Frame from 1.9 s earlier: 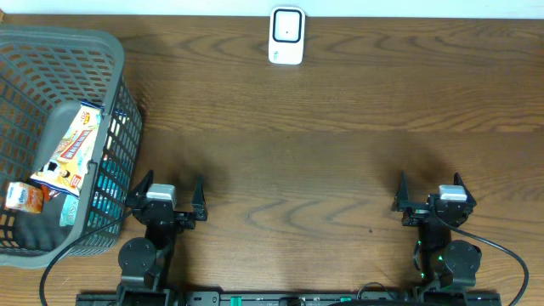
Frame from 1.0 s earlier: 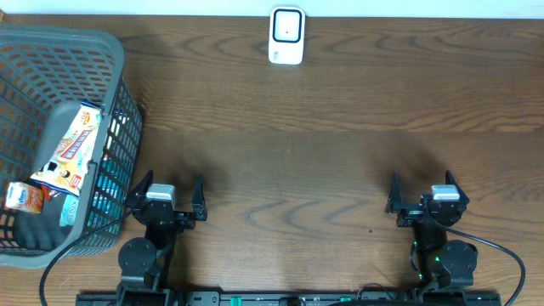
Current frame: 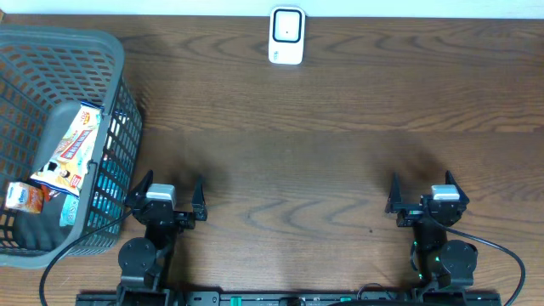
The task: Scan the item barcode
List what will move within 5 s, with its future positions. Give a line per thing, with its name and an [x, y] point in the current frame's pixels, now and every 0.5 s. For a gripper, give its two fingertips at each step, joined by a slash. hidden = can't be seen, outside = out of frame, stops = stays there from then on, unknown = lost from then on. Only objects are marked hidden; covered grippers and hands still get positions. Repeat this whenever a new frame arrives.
robot's left gripper: [154, 171]/[199, 176] [154, 171]/[199, 176] [154, 171]/[199, 176] [154, 171]/[199, 176] [154, 171]/[199, 176] [154, 171]/[199, 176] [154, 171]/[199, 176] [175, 169]/[217, 182] [169, 157]/[216, 184] [144, 112]/[200, 128] [97, 102]/[165, 110]

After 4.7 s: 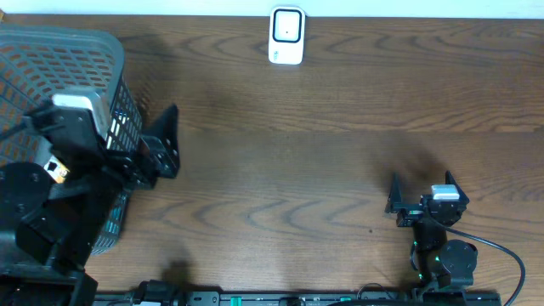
white and yellow snack bag: [71, 150] hidden hidden hidden [71, 150] [71, 147] [65, 138] [35, 104] [34, 77] [150, 89] [253, 143]
robot's left gripper: [110, 97]/[174, 104] [64, 102]/[136, 99] outside/[47, 94] [9, 180]/[38, 135] [53, 165]/[91, 139] [52, 159]/[93, 142] [75, 149]/[77, 149] [30, 115]/[32, 115] outside [134, 91]/[135, 91] [253, 131]/[254, 131]

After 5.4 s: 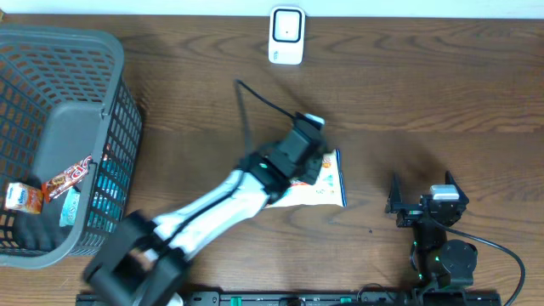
blue mouthwash bottle: [107, 184] [107, 184] hidden hidden [108, 184] [112, 187] hidden hidden [92, 169] [62, 134] [42, 123]
grey plastic basket: [60, 144] [60, 144] [60, 144] [60, 144] [61, 144] [67, 143] [68, 149] stops
red candy bar: [75, 173] [75, 173] [75, 173] [75, 173] [75, 175] hidden [87, 167] [85, 166] [78, 162] stops
robot's left gripper: [311, 151]/[312, 152] [295, 139]/[321, 147] [119, 79]/[173, 61] [25, 160]/[54, 115] [74, 178]/[110, 153] [91, 197]/[125, 174] [103, 202]/[127, 185] [111, 197]/[123, 188] [85, 160]/[95, 151] [41, 123]/[53, 114] [16, 117]/[27, 104]

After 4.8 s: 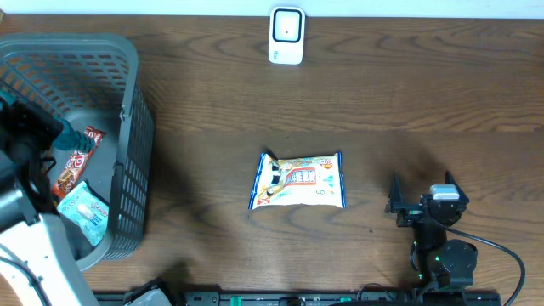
blue mouthwash bottle: [42, 122] [41, 126] [51, 116] [81, 92] [167, 124] [232, 128] [266, 143] [260, 154] [250, 156] [251, 160] [256, 160]
robot's left gripper: [23, 117]/[34, 104] [11, 120]/[21, 106] [28, 108]/[37, 96] [82, 77]/[94, 76] [179, 109]/[189, 119] [240, 116]/[248, 121] [272, 129]/[282, 131] [261, 145]/[272, 146] [245, 143]/[257, 143] [243, 147]/[261, 148] [227, 126]/[263, 127]

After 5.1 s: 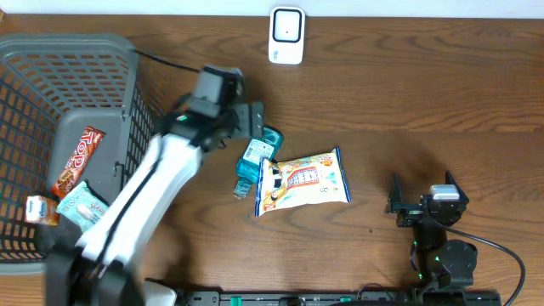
light teal wipes packet: [84, 211] hidden hidden [87, 213] [89, 208] [83, 192] [117, 132] [227, 107] [293, 124] [301, 132] [301, 133]
robot's left gripper: [220, 112]/[260, 113] [61, 98]/[118, 78] [42, 191]/[75, 155] [74, 218]/[101, 185] [83, 203]/[97, 185] [67, 194]/[80, 177] [71, 111]/[85, 98] [225, 84]/[241, 80] [301, 105]/[317, 104] [291, 119]/[321, 119] [252, 77]/[298, 86]

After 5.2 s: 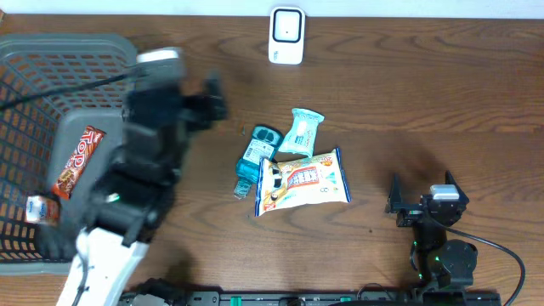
small orange and white pack: [42, 210] hidden hidden hidden hidden hidden hidden hidden hidden [30, 220] [28, 223]
robot's left gripper: [161, 78]/[213, 70] [40, 168]/[64, 121] [35, 206]/[46, 161] [32, 223]/[37, 180] [29, 222]/[32, 180] [27, 222]/[31, 184] [40, 216]/[40, 214] [52, 219]/[53, 211] [29, 251]/[39, 211] [27, 248]/[34, 208] [29, 248]/[35, 207]

